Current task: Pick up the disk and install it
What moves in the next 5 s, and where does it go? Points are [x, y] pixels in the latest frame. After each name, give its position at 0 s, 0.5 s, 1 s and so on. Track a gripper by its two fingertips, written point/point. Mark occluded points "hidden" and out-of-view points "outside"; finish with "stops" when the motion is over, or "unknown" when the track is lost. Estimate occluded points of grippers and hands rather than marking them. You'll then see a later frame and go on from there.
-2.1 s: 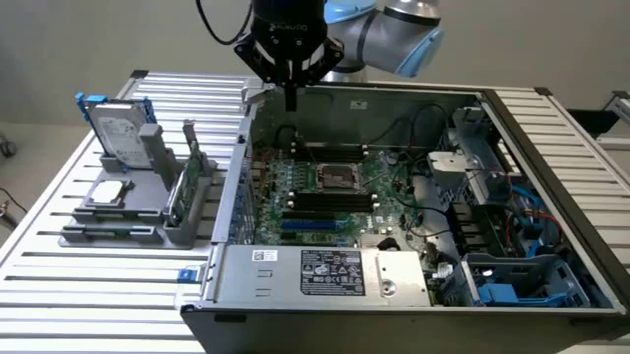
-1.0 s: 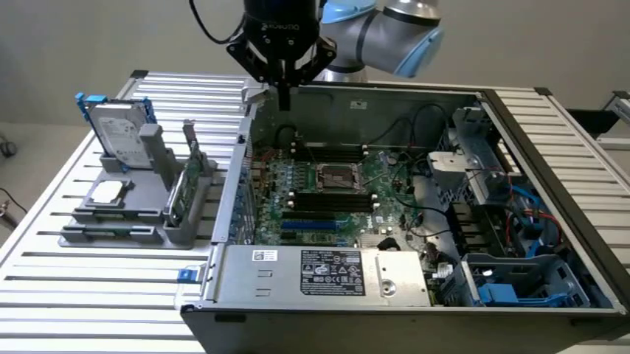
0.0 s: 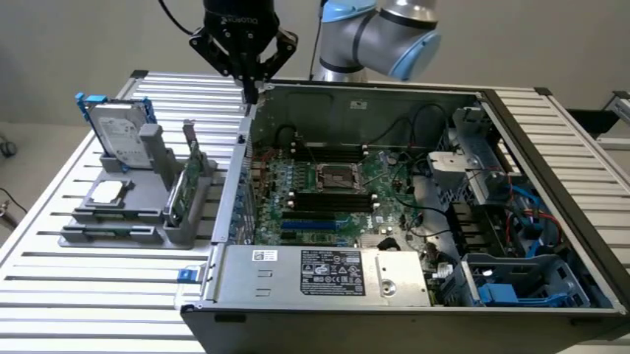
gripper: [258, 106]/[257, 106] [242, 101]/[242, 101] [227, 99]/[227, 99] [211, 97]/[211, 97] [196, 96]/[195, 96] [180, 94]/[179, 94] [166, 92]/[165, 92] [152, 90]/[152, 90] [139, 89]/[139, 89] [126, 87]/[126, 87] [112, 85]/[112, 85]

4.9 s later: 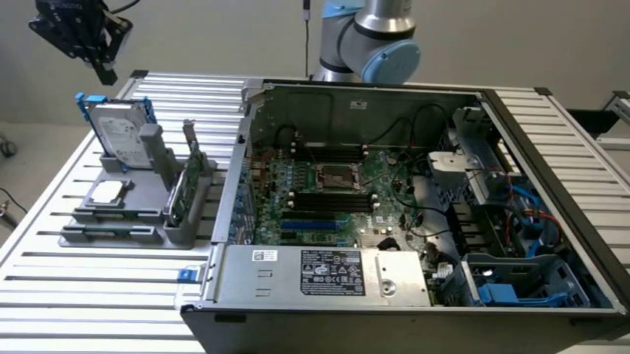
gripper: [115, 86]/[114, 86] [102, 83]/[101, 83] [93, 79]/[92, 79] stops

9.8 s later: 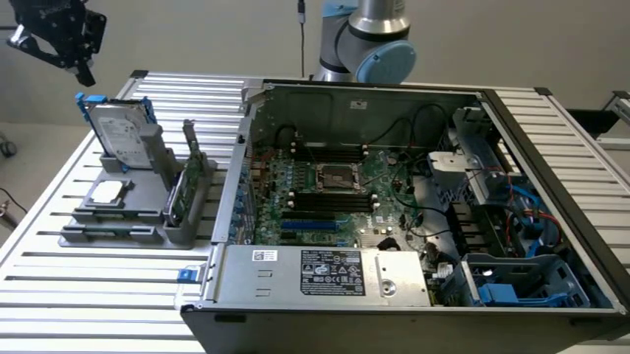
gripper: [90, 86]/[90, 87] [91, 88]/[91, 88] [92, 90]/[92, 90] [93, 91]/[92, 91] [93, 91]/[93, 92] [93, 91]/[93, 91] [92, 90]/[92, 90] [95, 87]/[90, 93] [98, 86]/[88, 98] [101, 89]/[90, 104] [103, 94]/[92, 108]

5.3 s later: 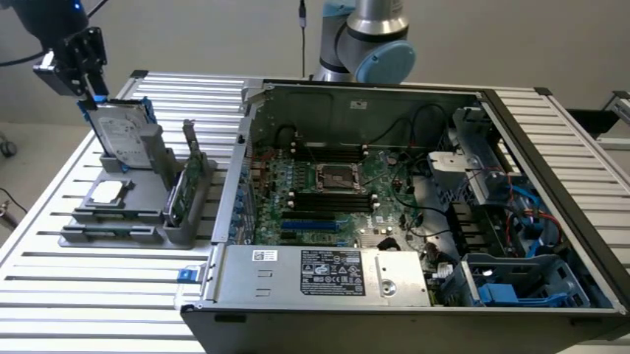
gripper: [104, 96]/[94, 111] [106, 101]/[97, 115] [108, 105]/[99, 120] [109, 109]/[101, 124] [111, 111]/[103, 125] [111, 112]/[102, 126] stops

